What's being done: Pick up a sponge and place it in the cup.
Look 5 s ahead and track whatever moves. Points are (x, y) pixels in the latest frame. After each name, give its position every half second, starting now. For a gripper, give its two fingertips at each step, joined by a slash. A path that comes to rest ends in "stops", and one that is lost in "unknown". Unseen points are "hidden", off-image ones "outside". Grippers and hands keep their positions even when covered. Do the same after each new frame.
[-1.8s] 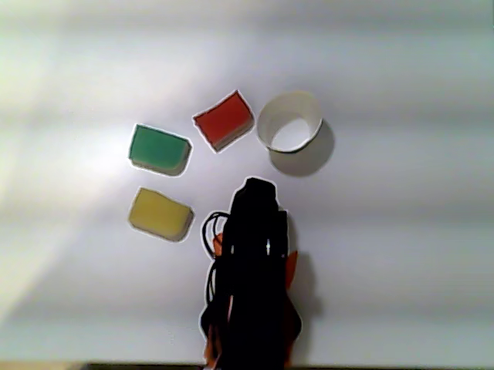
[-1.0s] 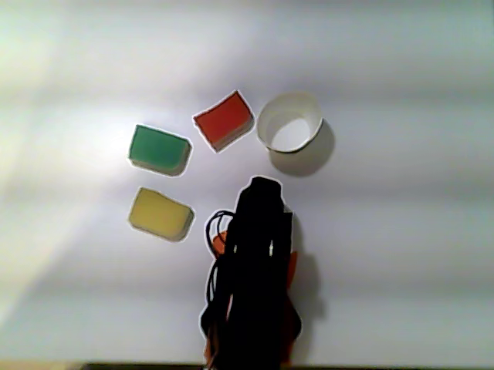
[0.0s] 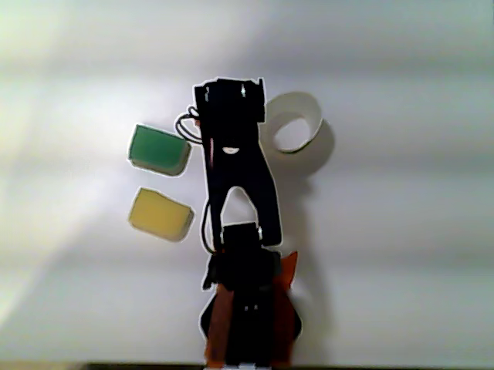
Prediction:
red sponge: (223, 120) (223, 120) (223, 120) (223, 120) (224, 120) (225, 120) (224, 116) (228, 102) (289, 106) (289, 122) (282, 103)
black robot gripper: (230, 119)/(232, 140) (214, 102)/(222, 139) (211, 96)/(222, 144) (220, 99)/(227, 150) (221, 103)/(227, 144) (222, 107)/(227, 139) (220, 106)/(225, 130) (223, 90)/(227, 113) (282, 95)/(280, 119) (285, 110)/(283, 134) (277, 90)/(276, 116)

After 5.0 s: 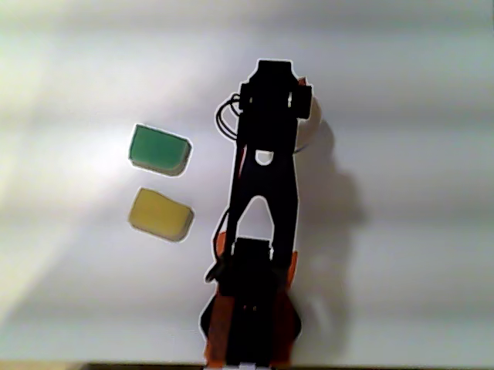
red sponge: (282, 103) (293, 130) (293, 131) (294, 130) (294, 124) (295, 118) stops
white paper cup: (289, 123) (289, 123) (289, 123) (290, 121) (292, 115) (293, 109) stops
black robot gripper: (277, 90)/(276, 116) (286, 70)/(282, 116) (268, 123)/(266, 149) (260, 150)/(261, 161) (265, 143)/(266, 147) (264, 160)/(265, 165) (267, 186)/(266, 192) (260, 186)/(259, 192) stops

